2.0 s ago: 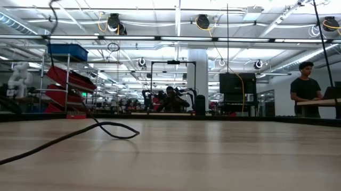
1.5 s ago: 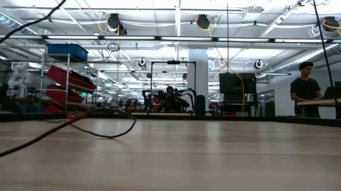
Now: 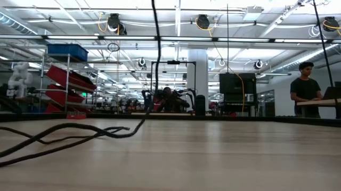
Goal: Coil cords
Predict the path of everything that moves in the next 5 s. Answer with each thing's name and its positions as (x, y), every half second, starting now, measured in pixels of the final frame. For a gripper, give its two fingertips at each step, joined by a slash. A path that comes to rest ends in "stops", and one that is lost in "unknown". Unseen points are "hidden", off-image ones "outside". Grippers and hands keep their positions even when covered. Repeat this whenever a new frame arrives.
black cord: (109, 132) (101, 128) (98, 129) (95, 130) (91, 130) (90, 130) (101, 133) (112, 135) (122, 132) (125, 132) (126, 132)
left gripper: outside outside outside outside outside outside outside outside (184, 26)/(185, 0) (192, 39)/(190, 13) (192, 48)/(191, 35)

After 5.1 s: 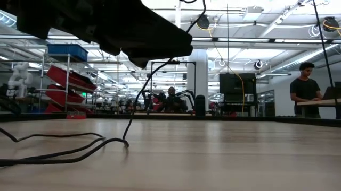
black cord: (126, 132) (101, 134) (90, 121) (89, 96) (88, 72) (97, 82) (106, 92) (107, 99) (97, 100) (92, 101) (93, 100)
left gripper: (192, 50)/(191, 39) (160, 54)/(160, 48) outside outside outside outside outside outside outside outside outside

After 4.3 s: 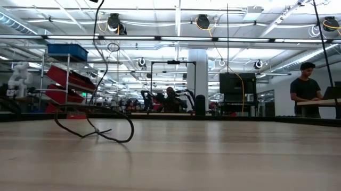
black cord: (92, 101) (93, 100) (94, 100) (95, 100) (92, 101) (82, 107) (77, 110) (72, 112) (62, 113) (60, 115) (48, 121)
left gripper: outside outside outside outside (110, 7)/(108, 2) (97, 17)/(100, 9) (80, 26)/(84, 8) (64, 36)/(68, 6) outside outside outside

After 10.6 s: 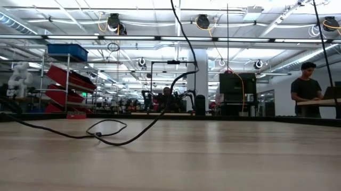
black cord: (153, 121) (151, 122) (150, 122) (152, 122) (153, 123) (150, 123) (132, 117) (124, 114) (121, 112) (126, 114) (119, 111)
left gripper: outside outside outside outside outside outside outside outside (152, 31)/(143, 9) (167, 61)/(163, 35) (150, 45)/(151, 37)

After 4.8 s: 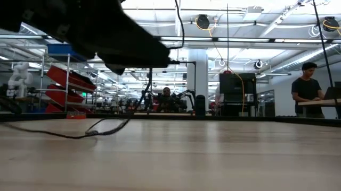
black cord: (131, 116) (106, 107) (69, 112) (54, 130) (69, 125) (103, 109) (137, 92) (122, 107) (89, 133) (82, 137) (81, 138)
left gripper: (169, 63)/(169, 52) (128, 26)/(130, 20) outside outside outside outside outside outside outside outside outside

